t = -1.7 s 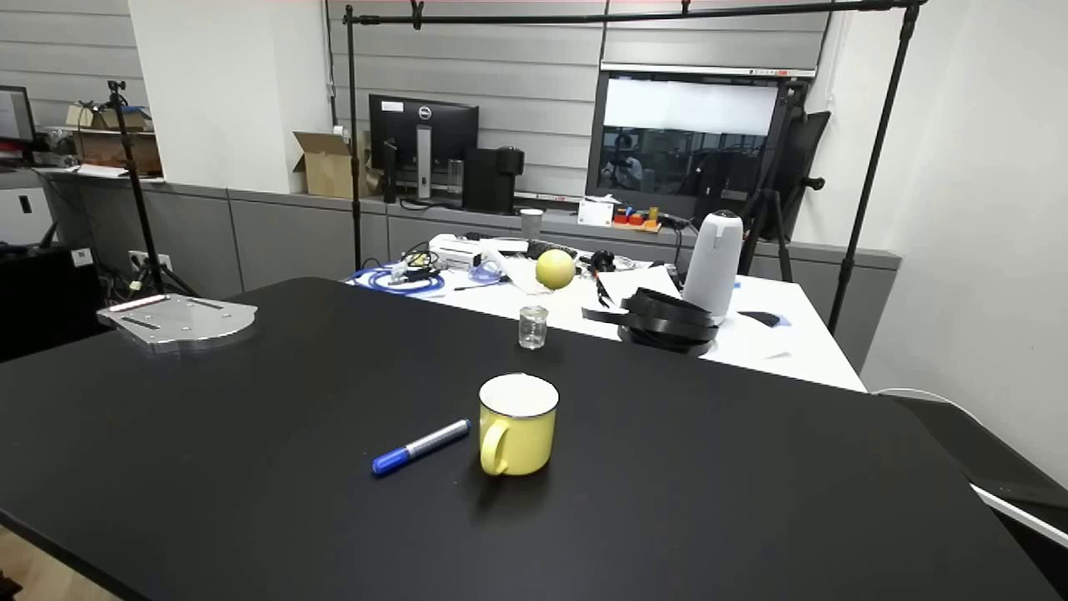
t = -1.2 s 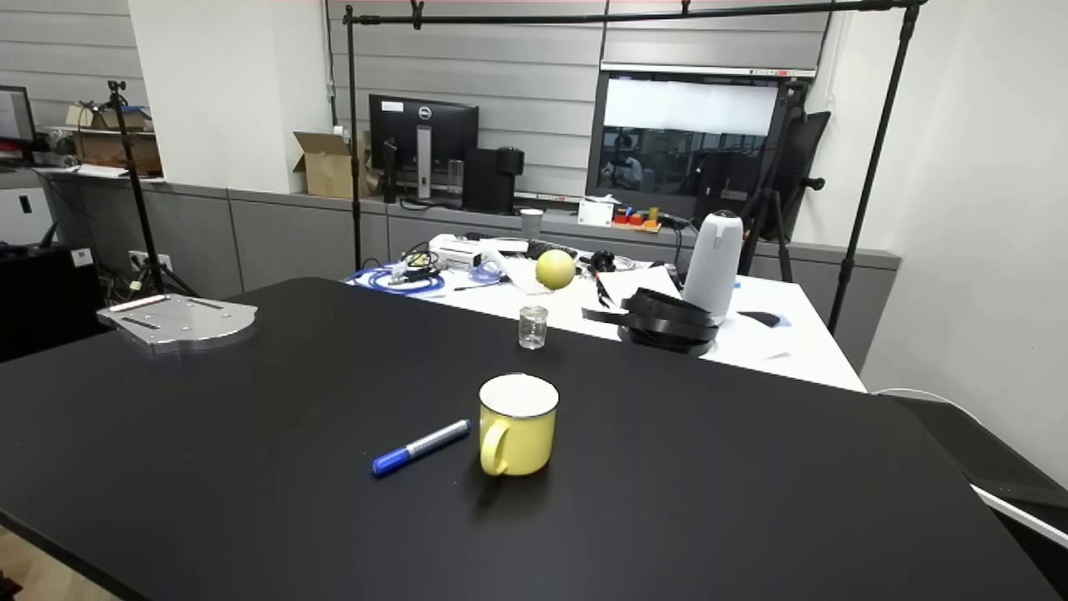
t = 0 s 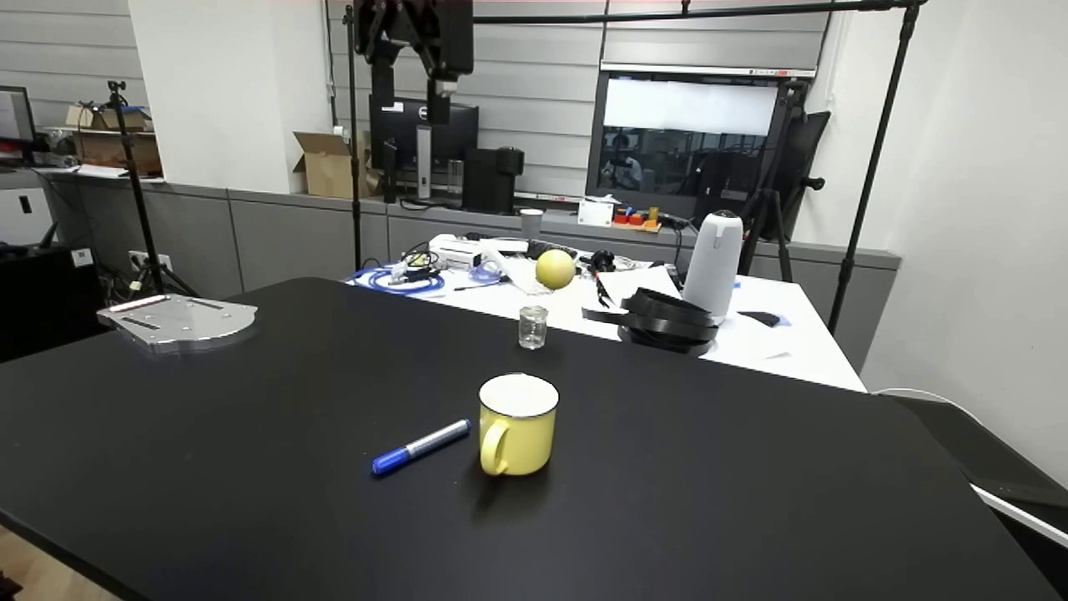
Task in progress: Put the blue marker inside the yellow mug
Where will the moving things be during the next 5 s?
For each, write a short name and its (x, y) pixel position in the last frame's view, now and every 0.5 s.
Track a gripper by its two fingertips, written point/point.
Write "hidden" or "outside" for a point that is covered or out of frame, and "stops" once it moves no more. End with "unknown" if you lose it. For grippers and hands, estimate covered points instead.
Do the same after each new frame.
gripper: (438, 123)/(387, 106) (476, 204)/(431, 182) (485, 292)/(441, 269) (468, 329)/(425, 307) (468, 339)/(422, 318) (461, 376)/(415, 358) (454, 397)/(410, 377) (431, 410)/(394, 387) (409, 414)/(380, 386) (404, 446)/(384, 407) (418, 452)/(396, 410)

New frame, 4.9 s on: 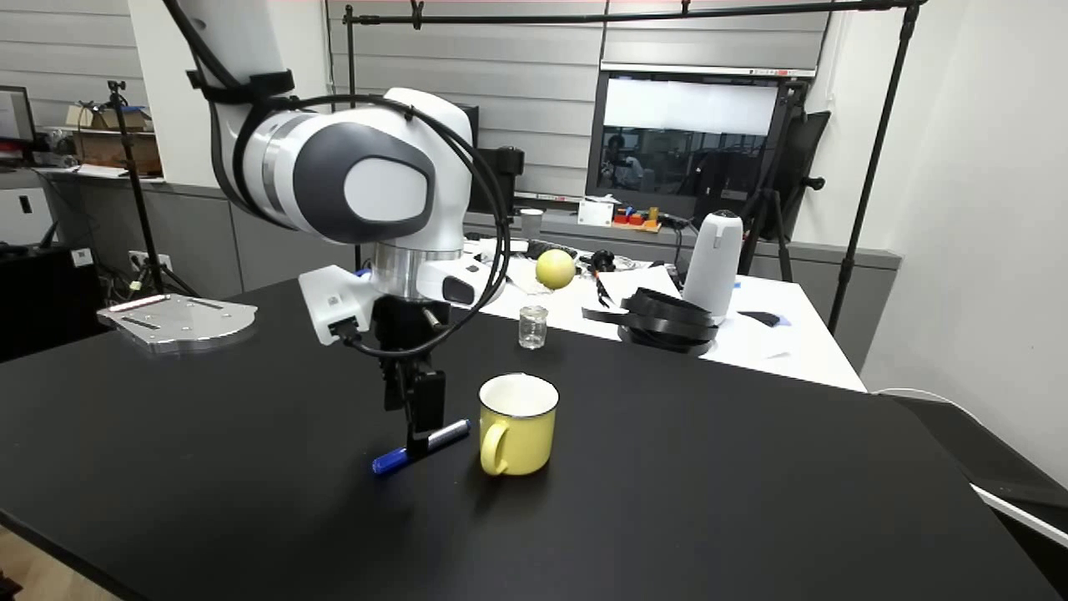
blue marker: (420, 446) (420, 446) (420, 446) (420, 446) (420, 446) (419, 445) (423, 441) (426, 408) (451, 341) (514, 295) (572, 302)
gripper: (415, 452)/(394, 410) (429, 444)/(402, 404) (430, 444)/(403, 405) (430, 445)/(403, 406) (430, 456)/(402, 417) (422, 458)/(404, 432) (429, 445)/(423, 436) (433, 420)/(427, 411) (456, 339)/(449, 331) (519, 290)/(510, 283) (596, 298)/(585, 291)

